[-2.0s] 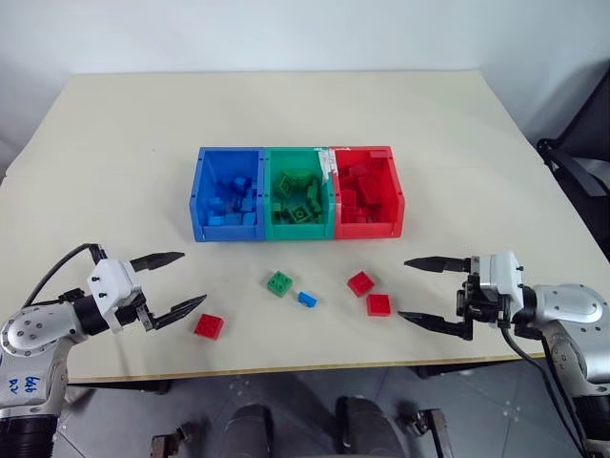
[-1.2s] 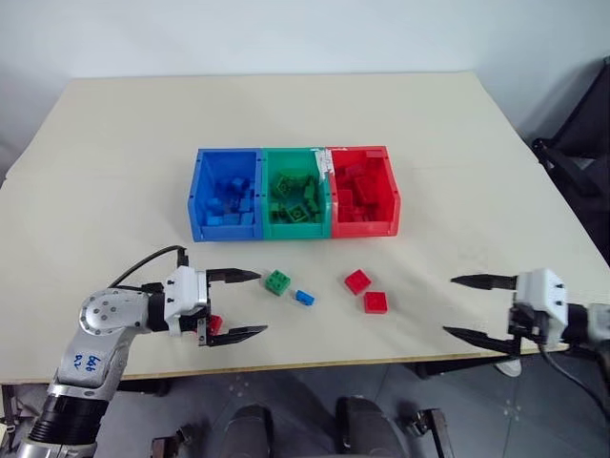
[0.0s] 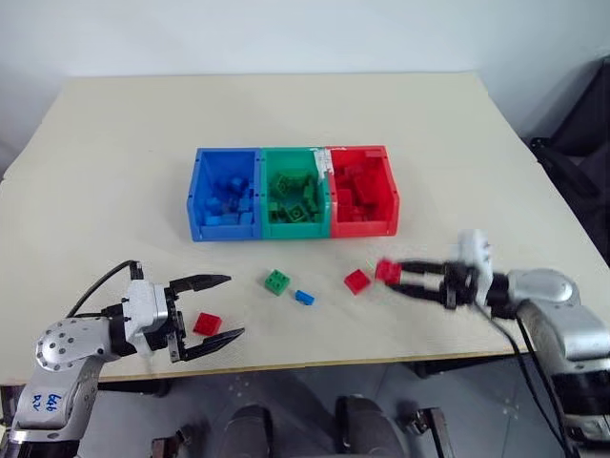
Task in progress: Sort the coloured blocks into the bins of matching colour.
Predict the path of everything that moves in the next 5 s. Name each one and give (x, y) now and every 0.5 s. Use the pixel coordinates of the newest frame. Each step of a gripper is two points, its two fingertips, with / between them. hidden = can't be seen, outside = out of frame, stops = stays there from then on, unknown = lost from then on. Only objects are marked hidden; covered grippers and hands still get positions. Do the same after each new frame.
red square block: (388, 271) (386, 221) (383, 215) (368, 212) stops
red square block: (356, 281) (361, 282) (370, 285) (357, 281) (360, 282) (368, 231) (376, 179) (368, 195) stops
green square block: (276, 282) (280, 282) (289, 282) (277, 282) stops
red square block: (207, 324) (211, 324) (219, 323) (207, 326) stops
left gripper: (232, 278)/(245, 328) (230, 269)/(246, 318) (230, 263)/(246, 312) (258, 261)/(266, 309) (225, 273)/(238, 320) (225, 266)/(242, 311) (226, 259)/(245, 303) (195, 263)/(220, 302) (174, 266)/(197, 305) (177, 278)/(200, 319) (177, 281)/(201, 323)
right gripper: (392, 264)/(387, 284) (412, 225)/(397, 251) (435, 229)/(415, 266) (454, 271)/(441, 318) (352, 264)/(361, 307) (366, 220)/(364, 250) (380, 175)/(367, 194) (380, 180)/(366, 219) (394, 250)/(391, 296) (334, 274)/(327, 316) (299, 290)/(295, 305)

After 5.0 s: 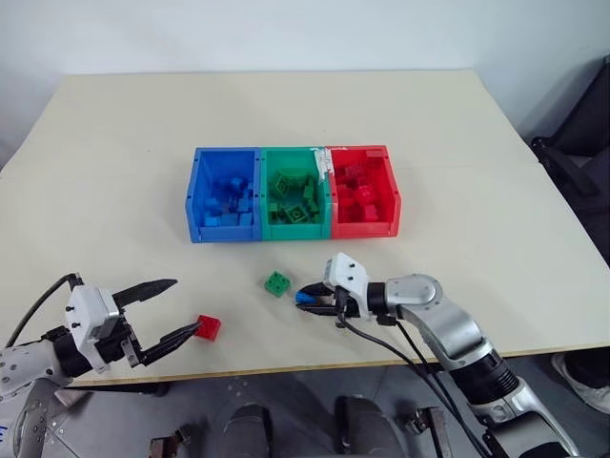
small blue block: (305, 299) (234, 206) (218, 188) (223, 194) (228, 201) (232, 202) (233, 201) (241, 199) hidden (230, 201) (232, 201)
green square block: (277, 284) (270, 285) (264, 287) (270, 285) (275, 284) (278, 283) (278, 279) (285, 242) (307, 181) (303, 210) (305, 210)
red square block: (207, 327) (200, 332) (194, 337) (200, 332) (205, 328) (208, 326) (210, 325) (214, 322) (213, 323) (206, 326) (208, 325)
left gripper: (177, 281)/(201, 323) (173, 278)/(202, 315) (171, 277)/(202, 313) (187, 271)/(214, 307) (204, 265)/(226, 301) (253, 261)/(278, 294) (270, 267)/(287, 287) (276, 237)/(294, 251) (300, 171)/(318, 188) (237, 206)/(261, 239) (217, 247)/(231, 285)
right gripper: (299, 290)/(295, 305) (237, 198)/(229, 213) (229, 163)/(209, 197) (308, 209)/(294, 250) (386, 255)/(379, 303) (401, 267)/(393, 317) (399, 266)/(387, 316) (413, 247)/(391, 294) (451, 224)/(411, 256) (401, 230)/(376, 275) (384, 258)/(373, 307)

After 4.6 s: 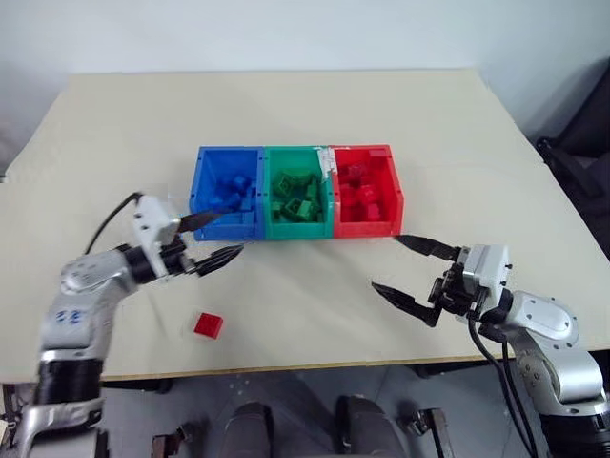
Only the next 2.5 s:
red square block: (373, 212) (371, 212) (370, 212) (373, 212) (385, 215) (379, 214)
red square block: (367, 194) (366, 194) (364, 195) (368, 195) (380, 196) (375, 197)
small blue block: (234, 200) (232, 201) (231, 202) (234, 202) (249, 198) hidden
red square block: (209, 325) (208, 325) (207, 325) (225, 299) (304, 213) (368, 179)
left gripper: (220, 214)/(244, 246) (216, 255)/(228, 295) (212, 296)/(213, 343) (228, 287)/(228, 312) (300, 204)/(311, 226) (364, 168)/(377, 190)
right gripper: (393, 237)/(371, 281) (382, 263)/(374, 313) (371, 290)/(377, 345) (392, 286)/(388, 339) (432, 256)/(403, 293) (471, 253)/(423, 277)

